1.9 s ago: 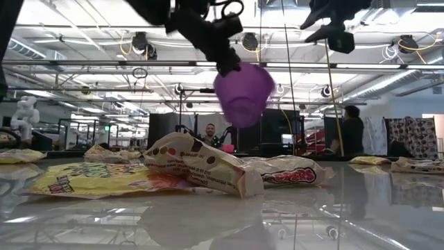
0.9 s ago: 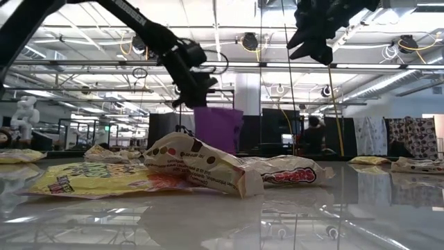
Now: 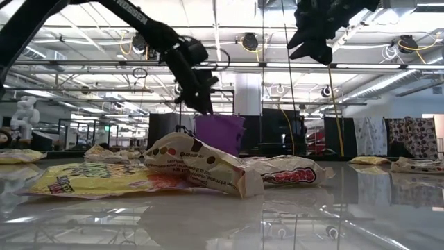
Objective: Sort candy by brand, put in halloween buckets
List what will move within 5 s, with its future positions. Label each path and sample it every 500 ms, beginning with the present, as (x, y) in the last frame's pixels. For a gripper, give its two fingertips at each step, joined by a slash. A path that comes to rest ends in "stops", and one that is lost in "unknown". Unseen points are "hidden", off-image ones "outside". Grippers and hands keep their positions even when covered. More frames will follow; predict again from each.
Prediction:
robot's left gripper: (206, 115)/(211, 113) (182, 99)/(186, 96) (170, 134)/(171, 134) (165, 159)/(165, 160) (164, 158)/(164, 158) (182, 94)/(182, 94) (135, 42)/(135, 42) outside outside outside outside
robot's right gripper: (287, 49)/(289, 58) (277, 50)/(279, 59) (272, 67)/(275, 75) (272, 66)/(275, 75) (272, 66)/(275, 74) (270, 65)/(273, 73) (262, 58)/(266, 66) (257, 82)/(260, 88) (270, 136)/(275, 137) (266, 149)/(270, 149) (262, 152)/(266, 152)

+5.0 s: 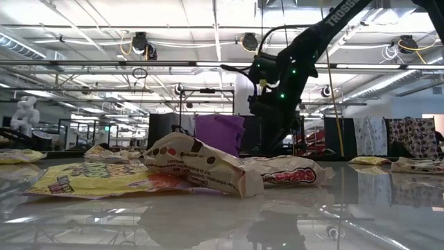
red candy packet: hidden hidden (253, 157) (258, 149) (243, 97) (225, 60) (222, 53) (221, 53) (221, 53) (216, 47) (210, 41)
robot's left gripper: outside outside (83, 35)/(68, 27) (149, 12)/(150, 4) (149, 26)/(148, 20) (170, 48)/(170, 27) (193, 55)/(196, 37) (209, 55)/(211, 37) (209, 54)/(210, 39) (209, 47)/(209, 47) (208, 44)/(208, 44)
robot's right gripper: (262, 152)/(266, 152) (261, 155)/(262, 154) (276, 169)/(277, 169) (282, 157)/(282, 157) (258, 94)/(258, 94) (242, 59)/(242, 59) (241, 57)/(241, 57) (241, 57)/(241, 57) (241, 57)/(241, 57) (240, 56)/(240, 56) (238, 49)/(242, 53)

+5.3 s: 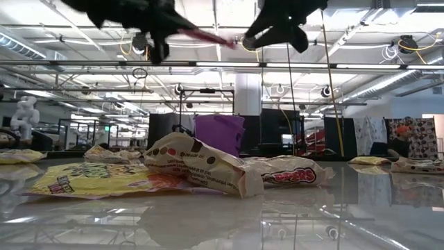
red candy packet: (207, 37) (76, 19) hidden hidden hidden hidden hidden hidden hidden hidden hidden
robot's left gripper: (197, 30)/(197, 30) outside outside outside outside outside outside outside outside (133, 22)/(125, 8) (153, 56)/(147, 49)
robot's right gripper: (247, 37)/(253, 46) (267, 74)/(273, 80) (256, 121)/(265, 124) (246, 144)/(253, 145) (248, 160)/(256, 160) (250, 164)/(258, 164) (250, 165)/(258, 164) (250, 165)/(258, 164) (252, 165)/(252, 165) (243, 146)/(243, 146) (213, 80)/(213, 80)

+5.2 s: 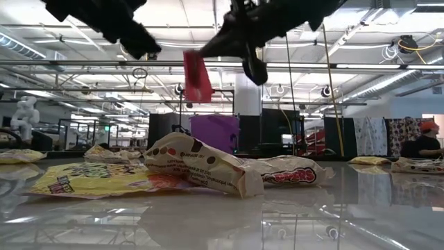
red candy packet: (197, 77) (201, 79) (205, 85) (206, 88) (205, 88) (201, 82) (123, 32) hidden hidden hidden hidden
robot's left gripper: (160, 51)/(154, 43) (179, 46)/(171, 42) (195, 55)/(189, 53) (198, 66)/(193, 63) (197, 66)/(194, 65) (196, 66)/(196, 66) (147, 28)/(147, 28) outside outside outside outside
robot's right gripper: (200, 55)/(200, 55) (200, 54)/(200, 54) (203, 62)/(203, 62) (204, 63)/(204, 63) (204, 63)/(204, 63) (203, 61)/(204, 63) (200, 25)/(210, 51) (209, 22)/(217, 51) (216, 36)/(224, 62) stops

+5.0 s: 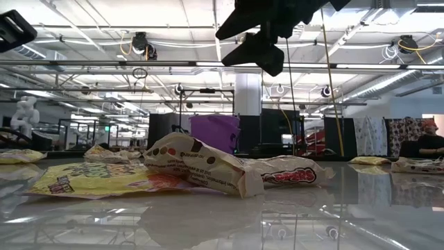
cream candy packet: hidden hidden hidden hidden hidden hidden hidden hidden hidden (170, 131) (212, 84)
robot's left gripper: outside outside (117, 48)/(104, 36) (163, 96)/(158, 90) (166, 121)/(162, 116) (163, 128)/(162, 123) (152, 138)/(146, 136) (158, 149)/(151, 152) (159, 159)/(156, 161) (183, 122)/(183, 122) (214, 81)/(214, 81)
robot's right gripper: (218, 38)/(223, 62) (215, 49)/(222, 70) (222, 69)/(231, 87) (241, 94)/(255, 109) (255, 69)/(262, 84) (293, 79)/(294, 90) (281, 74)/(284, 86) (279, 76)/(283, 87) (279, 77)/(284, 88) (282, 78)/(287, 89) (281, 81)/(286, 90)

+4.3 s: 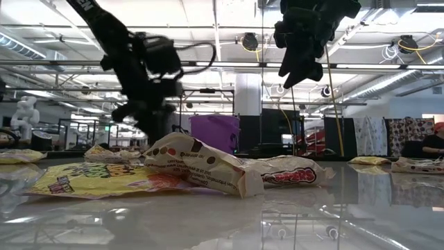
cream candy packet: (154, 149) (195, 103) hidden hidden hidden hidden hidden hidden hidden hidden hidden
robot's left gripper: (167, 148)/(166, 149) (209, 85)/(209, 85) (213, 91)/(213, 91) (212, 113)/(215, 111) (218, 97)/(222, 93) (179, 89)/(178, 84) (243, 120)/(243, 120) (245, 162)/(246, 164) (241, 156)/(241, 156) (251, 108)/(251, 108) (206, 109)/(205, 108)
robot's right gripper: (280, 77)/(284, 88) (282, 79)/(287, 89) (273, 80)/(278, 88) (268, 77)/(272, 84) (271, 80)/(275, 87) (268, 86)/(270, 94) (286, 96)/(289, 104) (293, 96)/(295, 104) (292, 95)/(293, 103) (280, 88)/(282, 97) (255, 125)/(258, 129)

